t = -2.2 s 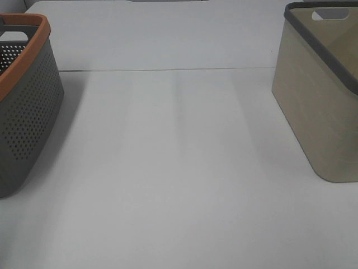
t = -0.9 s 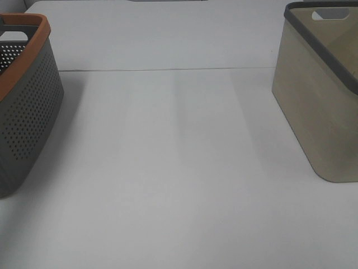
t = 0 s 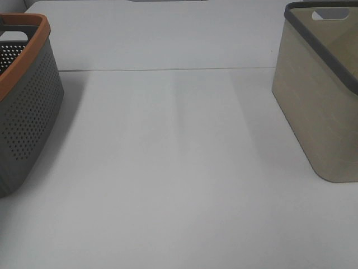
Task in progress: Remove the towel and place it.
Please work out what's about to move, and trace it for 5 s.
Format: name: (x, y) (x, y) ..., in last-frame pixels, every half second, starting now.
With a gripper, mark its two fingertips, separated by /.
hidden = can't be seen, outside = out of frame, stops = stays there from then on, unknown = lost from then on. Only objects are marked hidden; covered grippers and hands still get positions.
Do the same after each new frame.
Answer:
brown towel: hidden hidden hidden hidden (1, 71) (5, 54) (10, 35) (33, 23) (187, 54) (197, 62) (198, 63)

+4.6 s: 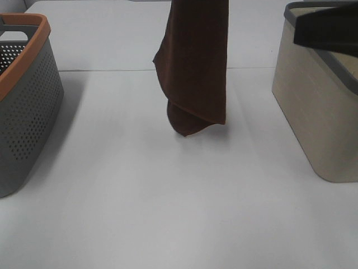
brown towel: (195, 63) (198, 64) (202, 64) (203, 62) (205, 58) (206, 55) (227, 46) (224, 47) (220, 48) (217, 49) (214, 49)
right gripper: outside outside (175, 80)/(183, 49) (169, 73)/(179, 46) (163, 66)/(173, 42) (157, 59)/(167, 38) (172, 44)/(179, 33) stops

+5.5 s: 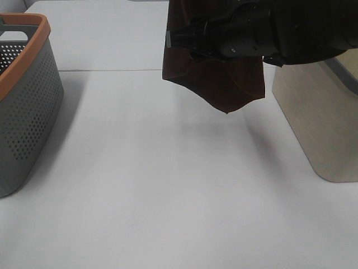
brown towel: (214, 50) (215, 50) (213, 50) (207, 50) (206, 49) (205, 48) (204, 48) (208, 47) (209, 47) (197, 47) (183, 49)
right gripper: (172, 41)/(178, 35) (172, 41)/(178, 35) (172, 45)/(178, 38) (171, 47)/(177, 41) (170, 48)/(176, 42) (171, 49)/(176, 42) (172, 50)/(177, 43) (175, 53)/(180, 46) (175, 53)/(180, 46) (175, 34)/(180, 27) (168, 28)/(173, 21)

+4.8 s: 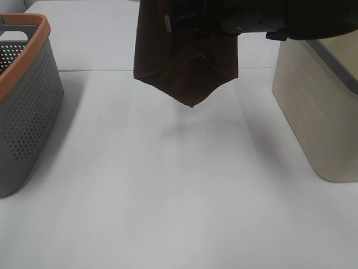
brown towel: (186, 47) (177, 50) (161, 49) (148, 55) (136, 67) (154, 68) (174, 61) (178, 53) (183, 45) (181, 74) (177, 98)
left gripper: outside outside outside outside outside outside outside outside (121, 7)/(125, 7) (116, 49)/(119, 49) (102, 91)/(106, 91)
right gripper: (171, 26)/(176, 19) (164, 29)/(169, 23) (171, 15)/(173, 10) (161, 13)/(164, 8) (159, 68)/(159, 62) (198, 57)/(199, 54) (229, 20)/(232, 19) (231, 14)/(234, 13) (232, 8)/(236, 8) (239, 51)/(242, 51) (236, 82)/(239, 82)

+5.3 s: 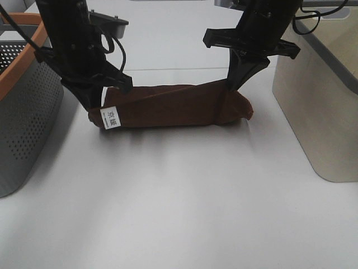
brown towel: (173, 106) (172, 121) (169, 126) (166, 136) (164, 143) stops
left gripper: (91, 111)/(96, 110) (79, 117)/(110, 127) (66, 120)/(111, 134) (54, 141)/(101, 155) outside outside outside outside outside outside outside
right gripper: (230, 90)/(233, 90) (222, 87)/(245, 89) (221, 73)/(255, 76) (224, 61)/(259, 64) outside outside (317, 68)/(357, 67) outside outside outside outside

